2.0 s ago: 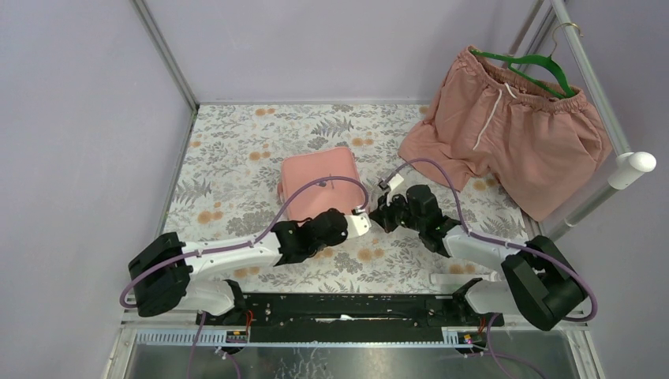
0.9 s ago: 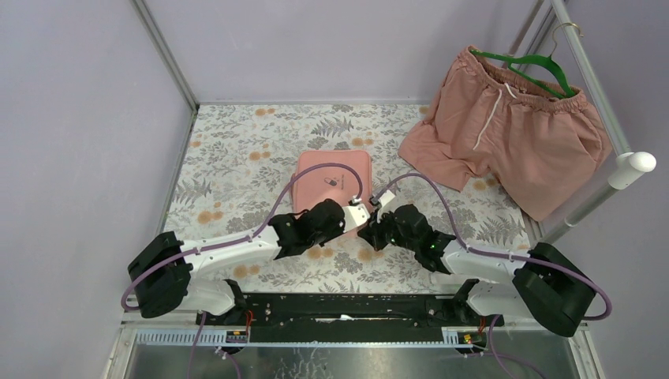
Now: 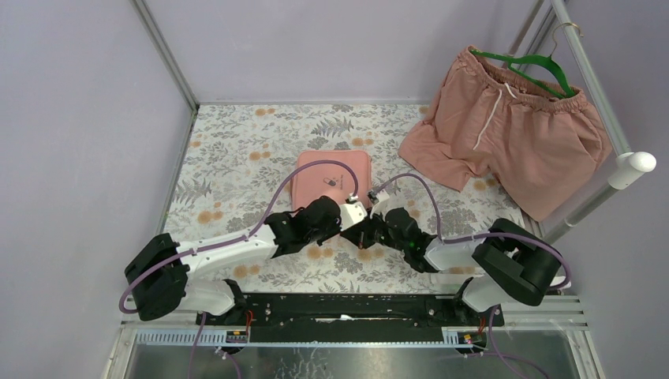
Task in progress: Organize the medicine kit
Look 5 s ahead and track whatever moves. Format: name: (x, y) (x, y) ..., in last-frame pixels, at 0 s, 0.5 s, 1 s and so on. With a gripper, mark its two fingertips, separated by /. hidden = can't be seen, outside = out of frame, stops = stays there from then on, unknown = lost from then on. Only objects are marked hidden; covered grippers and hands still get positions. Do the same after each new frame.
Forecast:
pink zippered medicine case: (330, 193) (327, 193) (329, 201) (333, 209) (336, 211) (338, 208) (336, 202) (325, 198) (317, 196) stops
robot's left gripper: (332, 226)/(332, 226) (328, 226)/(329, 227) (312, 205)/(327, 221) (280, 181)/(304, 188) (313, 154)/(334, 164) (330, 162)/(347, 173) (315, 169)/(333, 179) (294, 184)/(315, 194) (305, 205)/(316, 230) (320, 224)/(321, 242) (319, 227)/(320, 243)
robot's right gripper: (341, 234)/(341, 234) (337, 233)/(337, 233) (348, 238)/(348, 238) (346, 256)/(346, 256) (355, 256)/(355, 256) (362, 248)/(362, 248) (377, 228)/(377, 228) (370, 205)/(370, 205) (362, 204)/(362, 204) stops

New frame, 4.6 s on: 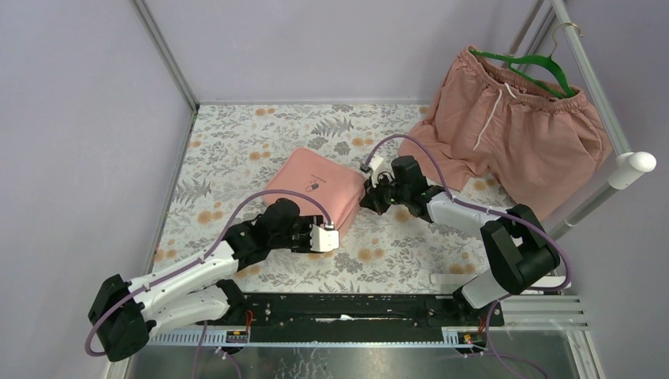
pink zippered medicine case: (315, 195) (316, 193) (317, 191) (320, 189) (321, 189) (323, 192) (326, 194) (330, 195) (329, 195) (325, 194) (319, 193)
robot's left gripper: (321, 227)/(321, 242) (320, 226)/(320, 241) (325, 228)/(325, 228) (329, 227)/(329, 227) (329, 227)/(329, 227) (329, 226)/(329, 227) (319, 205)/(326, 225) (268, 158)/(297, 161) (283, 175)/(303, 172) (292, 178)/(296, 178) (281, 197)/(285, 196)
robot's right gripper: (360, 204)/(360, 204) (361, 204)/(361, 204) (364, 201)/(364, 201) (365, 210)/(365, 210) (351, 229)/(351, 229) (345, 235)/(345, 235) (350, 236)/(350, 236) (360, 234)/(360, 234) (361, 234)/(361, 234) (367, 231)/(367, 231) (372, 207)/(372, 207)

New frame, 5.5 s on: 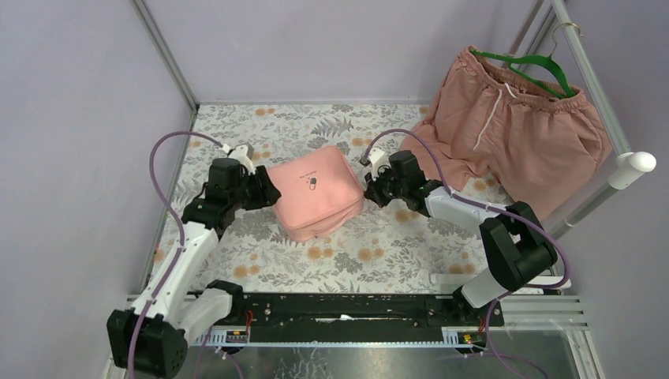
pink zippered medicine case: (315, 193) (314, 193) (313, 192) (312, 190) (312, 190) (320, 191) (326, 193) (323, 193) (319, 193) (312, 199) (306, 204)
robot's left gripper: (267, 196)/(282, 194) (302, 205)/(314, 220) (314, 226)/(320, 242) (307, 223)/(312, 234) (309, 224)/(309, 224) (311, 223)/(311, 223) (309, 223)/(309, 223) (303, 222)/(303, 222) (302, 224)/(302, 224) (327, 239)/(331, 245) (319, 228)/(330, 246)
robot's right gripper: (365, 196)/(365, 196) (365, 197)/(365, 197) (365, 197)/(365, 197) (363, 198)/(363, 198) (364, 200)/(364, 200) (368, 213)/(368, 213) (366, 223)/(366, 223) (358, 229)/(358, 229) (357, 224)/(357, 224) (361, 196)/(361, 196) (359, 198)/(359, 198)

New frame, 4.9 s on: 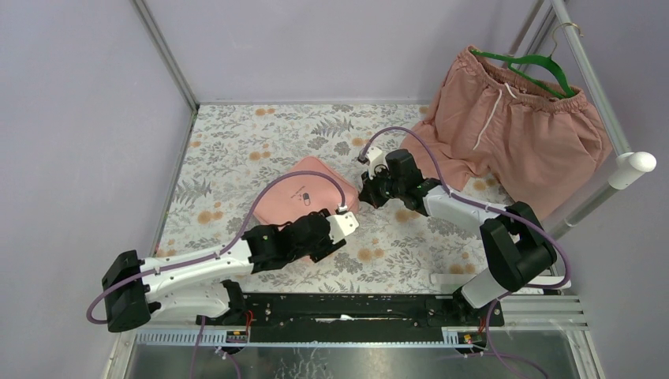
robot's left gripper: (322, 230)/(331, 246) (309, 222)/(322, 240) (308, 223)/(320, 241) (314, 232)/(315, 234) (316, 234)/(316, 234) (318, 234)/(318, 234) (321, 232)/(330, 245) (333, 245)/(341, 259) (330, 240)/(339, 254) (327, 235)/(336, 249) (327, 240)/(333, 248)
robot's right gripper: (360, 198)/(360, 198) (359, 199)/(359, 199) (359, 199)/(359, 199) (359, 199)/(359, 199) (365, 207)/(365, 207) (370, 212)/(370, 212) stops

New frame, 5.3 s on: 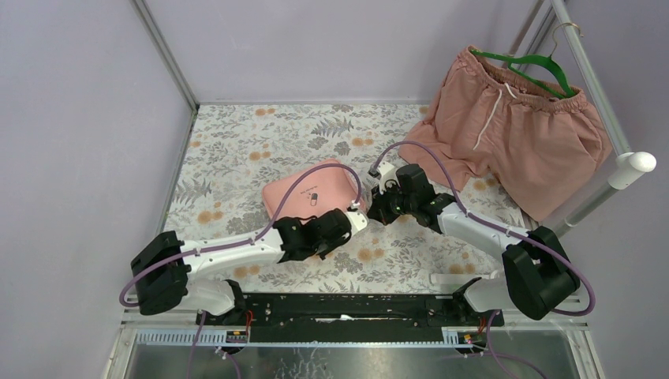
pink zippered medicine case: (315, 202) (319, 204) (324, 206) (328, 204) (332, 202) stops
robot's right gripper: (367, 216)/(367, 216) (369, 216)/(369, 216) (373, 225)/(373, 225) (379, 230)/(379, 230) (382, 222)/(382, 222) (381, 222)/(381, 222) (376, 234)/(376, 234) (369, 243)/(369, 243) (358, 246)/(358, 246) (343, 244)/(343, 244) (339, 244)/(339, 244)

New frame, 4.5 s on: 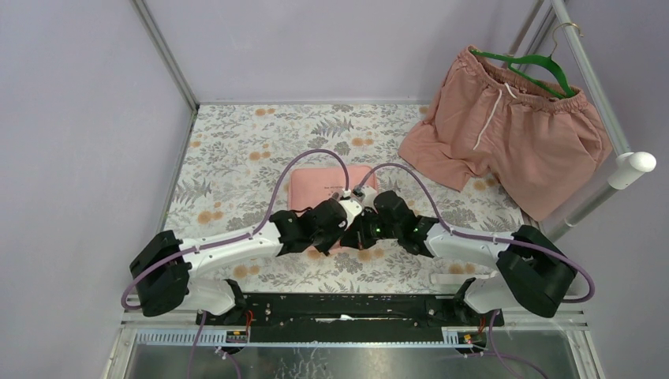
pink zippered medicine case: (332, 205) (334, 206) (337, 204) (340, 197) (337, 194) (332, 192) (328, 193) (324, 194) (324, 194) (328, 192) (332, 190)
robot's left gripper: (334, 243)/(334, 243) (335, 240)/(340, 246) (321, 215)/(341, 234) (287, 166)/(313, 171) (305, 172)/(327, 175) (295, 194)/(317, 196) (294, 189)/(316, 207) (321, 211)/(333, 238) (326, 214)/(332, 239) (331, 214)/(337, 231) (332, 212)/(339, 228)
robot's right gripper: (341, 244)/(341, 244) (340, 243)/(340, 243) (355, 235)/(355, 235) (374, 223)/(374, 223) (377, 213)/(377, 213) (371, 196)/(371, 196) (364, 190)/(364, 190) (365, 196)/(365, 196) (366, 198)/(366, 198) (371, 208)/(371, 208) (369, 222)/(369, 222)

